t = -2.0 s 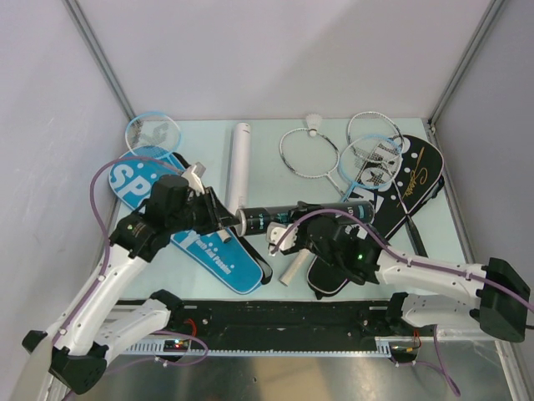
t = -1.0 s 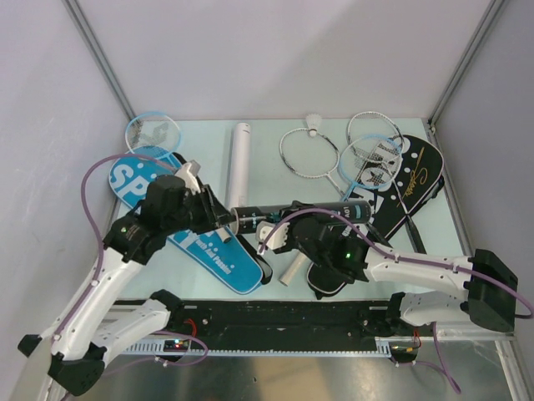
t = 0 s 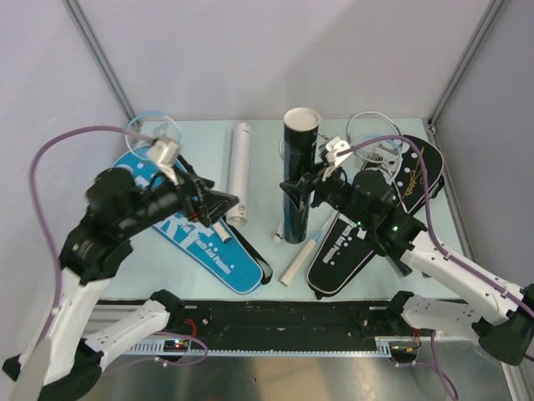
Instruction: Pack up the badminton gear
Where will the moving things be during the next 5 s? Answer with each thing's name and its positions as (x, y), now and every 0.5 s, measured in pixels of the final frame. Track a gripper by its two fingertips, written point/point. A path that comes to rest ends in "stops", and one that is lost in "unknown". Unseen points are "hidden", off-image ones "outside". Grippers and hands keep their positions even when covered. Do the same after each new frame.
black shuttlecock tube: (298, 177) (289, 176) (290, 170) (286, 170) (272, 175) (260, 151) (259, 163) (268, 168) stops
white shuttlecock tube: (239, 175) (239, 175) (239, 175) (239, 175) (239, 175) (239, 175) (239, 175) (239, 175) (239, 175) (239, 173) (239, 152)
clear round tube lid: (242, 125) (242, 125) (242, 125) (242, 125) (242, 125) hidden (242, 125) (242, 125) (244, 125) (245, 124) (258, 91)
robot's left gripper: (217, 183)/(239, 197) (258, 204)/(276, 218) (269, 200)/(282, 209) (268, 194)/(283, 199) (257, 187)/(274, 187) (248, 165)/(266, 162) (251, 176)/(268, 172) (236, 162)/(259, 158) (230, 179)/(252, 178) (231, 185)/(248, 185) (224, 157)/(243, 159)
robot's right gripper: (282, 183)/(300, 168) (275, 172)/(288, 167) (279, 161)/(290, 159) (294, 153)/(307, 159) (300, 154)/(313, 161) (312, 157)/(328, 163) (321, 162)/(339, 167) (321, 163)/(339, 169) (322, 167)/(340, 172) stops

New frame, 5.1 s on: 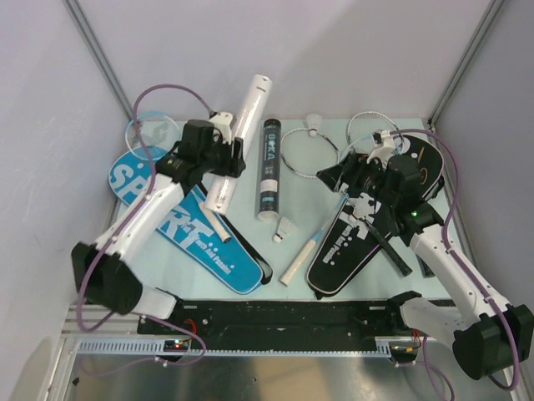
white shuttlecock tube: (239, 144) (249, 197) (253, 219) (253, 218) (253, 217) (252, 215) (247, 209) (236, 195) (230, 185) (233, 187) (238, 194)
clear round tube lid: (263, 79) (300, 148) (314, 181) (317, 181) (320, 177) (323, 173) (321, 176) (313, 194) (308, 211) stops
robot's left gripper: (226, 161)/(244, 166) (229, 212)/(240, 228) (232, 224)/(240, 243) (234, 225)/(242, 244) (234, 225)/(242, 244) (232, 218)/(241, 237) (220, 213)/(231, 231) (202, 203)/(217, 220) (197, 202)/(214, 217) (206, 204)/(222, 220) (211, 206)/(226, 223)
robot's right gripper: (319, 173)/(336, 173) (322, 187)/(336, 180) (324, 192)/(331, 184) (318, 189)/(319, 186) (317, 187)/(317, 187) (325, 176)/(325, 176) (329, 170)/(329, 170) (309, 197)/(309, 197) (306, 204)/(312, 205) (289, 215)/(298, 214) (286, 228)/(288, 228)

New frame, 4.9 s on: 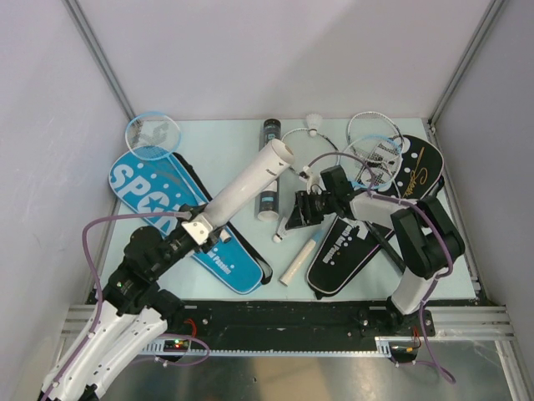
white shuttlecock tube: (237, 192) (241, 198) (246, 204) (248, 212) (249, 219) (250, 227) (252, 228) (253, 223) (255, 226) stops
white shuttlecock: (284, 230) (296, 211) (326, 172) (330, 170) (319, 182) hidden hidden hidden hidden hidden hidden
robot's left gripper: (211, 206)/(226, 223) (216, 208)/(230, 226) (220, 212)/(233, 230) (220, 217)/(231, 236) (223, 218)/(232, 239) (226, 220)/(233, 242) (226, 222)/(232, 244) (225, 219)/(233, 240) (230, 225)/(237, 246) stops
robot's right gripper: (286, 227)/(293, 226) (299, 212)/(299, 212) (335, 172)/(335, 172) (337, 175)/(337, 175) (322, 201)/(322, 201) (305, 218)/(305, 218) (304, 220)/(307, 207) (337, 184)/(350, 172) (358, 179)/(372, 179) (364, 194)/(373, 196) (363, 202)/(363, 202)

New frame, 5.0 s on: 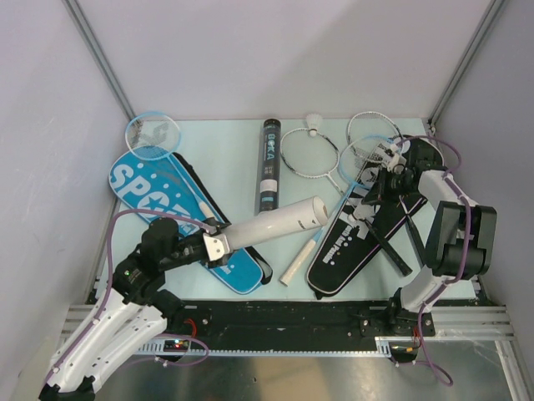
white shuttlecock tube: (257, 228) (255, 224) (254, 221) (254, 221) (255, 223) (258, 226) (258, 225) (255, 222) (250, 215) (243, 203) (242, 200)
white shuttlecock: (360, 213) (352, 192) (340, 174) (328, 178) (321, 192) (318, 201) hidden hidden hidden hidden hidden
robot's left gripper: (232, 227)/(239, 248) (231, 225)/(238, 246) (227, 224)/(236, 244) (228, 224)/(236, 244) (229, 225)/(237, 245) (232, 227)/(239, 248) (233, 227)/(239, 248) (230, 224)/(238, 244) (221, 216)/(231, 235) (213, 208)/(226, 226) (212, 207)/(225, 225)
robot's right gripper: (363, 202)/(363, 202) (366, 181)/(366, 181) (349, 169)/(349, 169) (335, 175)/(335, 175) (331, 186)/(331, 186) (315, 201)/(315, 201) (303, 206)/(304, 205) (323, 190)/(334, 181) (330, 150)/(345, 154) (315, 119)/(328, 125) (309, 124)/(320, 132)

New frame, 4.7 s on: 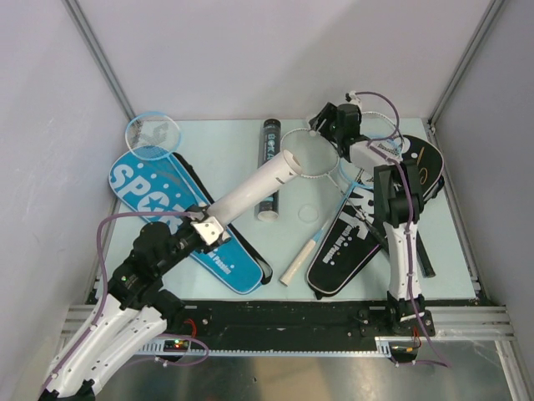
white shuttlecock: (314, 124) (314, 124) (314, 123) (314, 123) hidden hidden hidden (319, 132) (319, 132) (324, 132) (330, 124)
robot's right gripper: (312, 122)/(324, 130) (309, 130)/(318, 138) (309, 126)/(317, 136) (312, 126)/(318, 134) (314, 128)/(316, 132) (310, 134)/(311, 134) (308, 121)/(317, 128) (323, 113)/(333, 121) (318, 122)/(326, 129) (323, 128)/(323, 128) (338, 113)/(338, 113)

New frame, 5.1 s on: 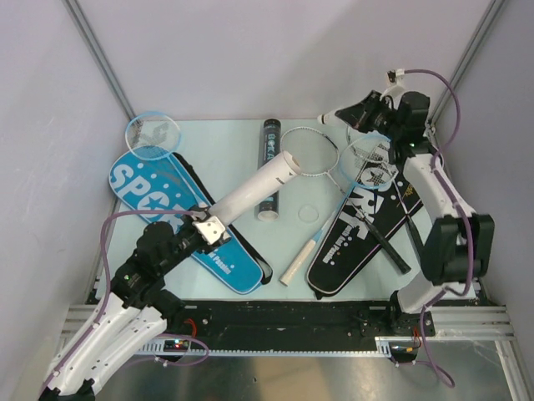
white shuttlecock tube: (242, 200) (245, 205) (248, 209) (251, 212) (255, 217) (253, 215) (241, 199) (229, 184) (225, 178) (225, 178) (228, 181)
clear round tube lid: (308, 213) (308, 213) (308, 213) (308, 213) (308, 213) (308, 213) (308, 213) (308, 213) (308, 213) (310, 212) (315, 197)
white shuttlecock: (331, 119) (329, 144) (316, 167) (306, 181) (311, 189) hidden hidden hidden hidden hidden hidden
robot's left gripper: (212, 209)/(226, 226) (215, 210)/(228, 228) (219, 212)/(231, 231) (223, 215)/(234, 234) (229, 219)/(238, 239) (229, 218)/(238, 239) (217, 211)/(230, 229) (196, 202)/(213, 217) stops
robot's right gripper: (338, 113)/(338, 113) (338, 142)/(338, 142) (321, 160)/(321, 160) (311, 174)/(311, 174) (310, 187)/(310, 187) (297, 192)/(297, 191) (327, 168)/(336, 164) (319, 198)/(330, 198) (318, 216)/(325, 216) (321, 212)/(321, 212) (323, 197)/(323, 197)

